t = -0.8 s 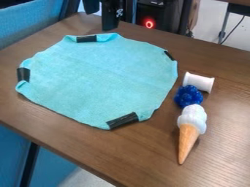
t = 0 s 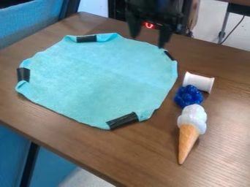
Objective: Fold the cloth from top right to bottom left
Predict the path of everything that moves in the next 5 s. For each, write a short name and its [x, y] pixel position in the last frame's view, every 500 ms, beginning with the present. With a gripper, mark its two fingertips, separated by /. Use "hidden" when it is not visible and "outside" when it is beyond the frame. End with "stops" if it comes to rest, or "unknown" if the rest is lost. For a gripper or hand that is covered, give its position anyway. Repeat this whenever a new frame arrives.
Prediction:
turquoise cloth with black taped corners: [99, 78] [99, 78] [99, 78] [99, 78] [98, 78] [98, 78] [97, 76] [94, 75] [85, 80] [73, 77] [62, 80]
black robot gripper: [134, 38]/[161, 48] [143, 44]/[170, 52] [152, 50]/[178, 56] [158, 57]/[182, 61] [157, 62]/[168, 63] [156, 59]/[162, 59] [151, 46]/[157, 45] [133, 37]/[139, 36] [93, 39]/[100, 37] [50, 44]/[57, 43] [21, 48]/[28, 49]

